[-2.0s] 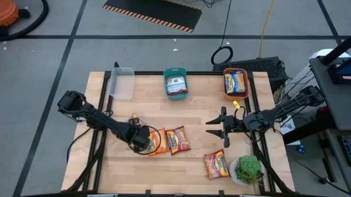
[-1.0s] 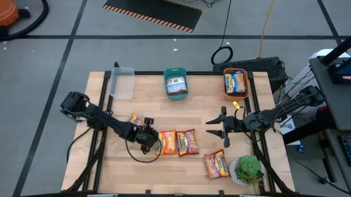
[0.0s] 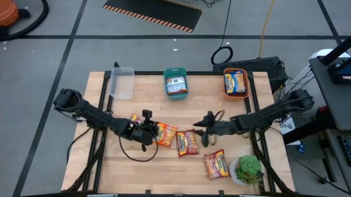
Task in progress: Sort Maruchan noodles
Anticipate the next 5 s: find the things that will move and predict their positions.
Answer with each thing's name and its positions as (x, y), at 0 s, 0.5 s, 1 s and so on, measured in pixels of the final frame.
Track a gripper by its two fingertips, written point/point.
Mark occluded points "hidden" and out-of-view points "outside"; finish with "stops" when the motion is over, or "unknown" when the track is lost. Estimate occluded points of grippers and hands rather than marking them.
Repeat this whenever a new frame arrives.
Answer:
orange noodle packet: (165, 135) (164, 137) (162, 140) (162, 140) (162, 140) (163, 140) (163, 139) (162, 138) (162, 138) (165, 135) (172, 131)
robot's left gripper: (159, 122)/(159, 123) (159, 125)/(159, 125) (161, 128)/(161, 128) (161, 129)/(161, 129) (163, 130)/(163, 130) (165, 129)/(165, 129) (166, 128)/(166, 128) (166, 128)/(166, 129) (157, 119)/(159, 126) (153, 126)/(155, 133) (159, 130)/(160, 137)
robot's right gripper: (192, 131)/(193, 125) (181, 134)/(183, 126) (174, 136)/(175, 129) (169, 142)/(169, 135) (170, 140)/(171, 134) (169, 140)/(170, 135) (169, 138)/(170, 135) (169, 137)/(170, 135) (170, 137)/(170, 134) (173, 137)/(173, 134) (183, 129)/(183, 126)

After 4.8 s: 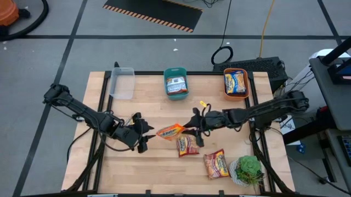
orange noodle packet: (171, 132) (173, 131) (174, 130) (175, 130) (175, 130) (176, 131) (177, 120) (178, 93) (179, 78) (180, 71) (178, 64)
robot's left gripper: (154, 129)/(156, 136) (160, 127)/(162, 137) (167, 124)/(170, 137) (171, 127)/(172, 138) (171, 130)/(172, 135) (171, 131)/(171, 136) (170, 123)/(170, 128) (172, 92)/(173, 96) (173, 81)/(174, 84) (173, 72)/(174, 76) (167, 61)/(169, 66)
robot's right gripper: (181, 132)/(181, 129) (184, 129)/(184, 126) (184, 130)/(184, 126) (184, 130)/(184, 126) (184, 130)/(184, 126) (184, 131)/(184, 126) (199, 128)/(199, 119) (211, 116)/(212, 107) (214, 111)/(215, 101) (216, 107)/(219, 96) (218, 105)/(220, 95)

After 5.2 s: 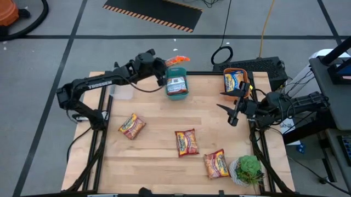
orange noodle packet: (176, 61) (175, 71) (175, 80) (174, 82) (173, 82) (173, 82) (174, 82) (174, 82) (174, 82) (176, 84) (178, 86)
robot's left gripper: (167, 62)/(169, 66) (171, 71)/(171, 75) (169, 71)/(170, 77) (166, 76)/(167, 84) (162, 81)/(164, 90) (156, 80)/(158, 88) (157, 77)/(160, 84) (157, 77)/(158, 80) (159, 79)/(160, 81) (166, 86)/(166, 88) (169, 91)/(169, 93)
robot's right gripper: (218, 105)/(221, 95) (217, 101)/(221, 91) (217, 101)/(221, 91) (217, 101)/(221, 91) (213, 103)/(215, 93) (198, 115)/(200, 105) (198, 126)/(199, 116) stops

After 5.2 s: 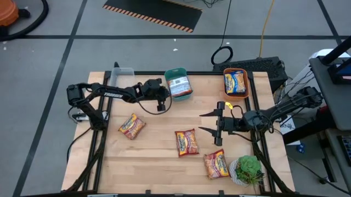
robot's left gripper: (171, 94)/(171, 96) (180, 104)/(180, 105) (178, 105)/(178, 107) (168, 93)/(168, 94) (164, 92)/(164, 94) (154, 82)/(155, 83) (157, 88)/(158, 89) (164, 94)/(165, 96) (169, 102)/(169, 104) (170, 126)/(170, 127) (168, 142)/(168, 144)
robot's right gripper: (199, 126)/(200, 116) (199, 125)/(200, 114) (201, 123)/(202, 112) (199, 125)/(200, 114) (199, 125)/(200, 115) (199, 125)/(200, 115) (199, 125)/(200, 114) (199, 125)/(200, 114) (199, 126)/(199, 115) (192, 136)/(194, 127) (188, 159)/(191, 149)

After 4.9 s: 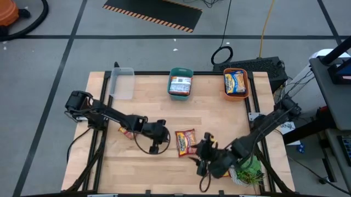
dark red noodle packet: (187, 143) (187, 143) (187, 143) (187, 143) (185, 142) (183, 136) (184, 127) (189, 120) (188, 123) (183, 127) (179, 127)
robot's left gripper: (168, 140)/(168, 142) (165, 153)/(165, 155) (164, 159)/(163, 160) (162, 161)/(162, 163) (165, 156)/(165, 158) (170, 144)/(169, 145) (174, 124)/(174, 126) (173, 110)/(174, 113) (173, 104)/(174, 115) (174, 118)/(172, 131) (173, 122)/(171, 134)
robot's right gripper: (189, 155)/(191, 146) (188, 167)/(191, 157) (198, 162)/(202, 153) (197, 157)/(201, 149) (195, 152)/(197, 147) (192, 139)/(192, 139) (191, 126)/(191, 126) (194, 117)/(194, 117) (191, 120)/(191, 120) (184, 125)/(184, 125) (178, 122)/(178, 122)

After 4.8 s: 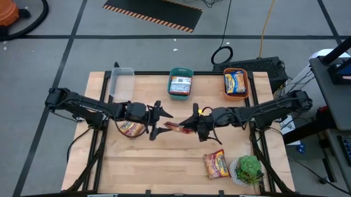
dark red noodle packet: (180, 127) (177, 126) (175, 124) (175, 120) (174, 119) (171, 109) (158, 90) (144, 77) (129, 73) (123, 73) (123, 75)
robot's left gripper: (173, 118)/(172, 130) (173, 121)/(171, 134) (173, 119)/(172, 130) (173, 118)/(173, 125) (172, 117)/(172, 123) (166, 108)/(167, 114) (155, 90)/(157, 95) (139, 80)/(142, 84) (121, 76)/(126, 79) (111, 79)/(116, 81) (112, 79)/(117, 82)
robot's right gripper: (180, 125)/(180, 125) (178, 120)/(178, 120) (178, 119)/(178, 119) (178, 116)/(178, 116) (178, 116)/(178, 113) (183, 102)/(184, 98) (189, 103)/(191, 98) (194, 106)/(196, 102) stops

